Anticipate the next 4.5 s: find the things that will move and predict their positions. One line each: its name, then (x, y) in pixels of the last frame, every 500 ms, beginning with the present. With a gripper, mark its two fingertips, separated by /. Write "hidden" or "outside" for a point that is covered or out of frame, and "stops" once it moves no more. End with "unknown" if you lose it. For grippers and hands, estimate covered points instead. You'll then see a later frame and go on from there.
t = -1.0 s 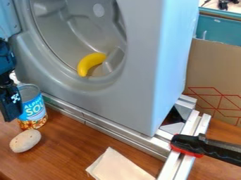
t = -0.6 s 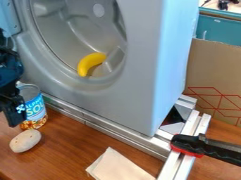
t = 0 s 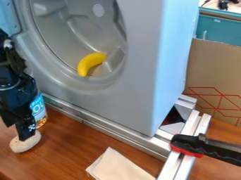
beige toy potato: (25, 141) (25, 141) (25, 144) (27, 141) (29, 140) (29, 138) (23, 135) (61, 171) (78, 175) (74, 179)
black robot gripper: (27, 138)/(11, 125) (21, 141)/(4, 127) (21, 148)/(6, 135) (19, 152)/(4, 138) (22, 156)/(7, 143) (20, 155)/(12, 143) (9, 155)/(3, 142) (47, 176)/(39, 174) (69, 179)/(62, 179) (64, 179)/(52, 179)

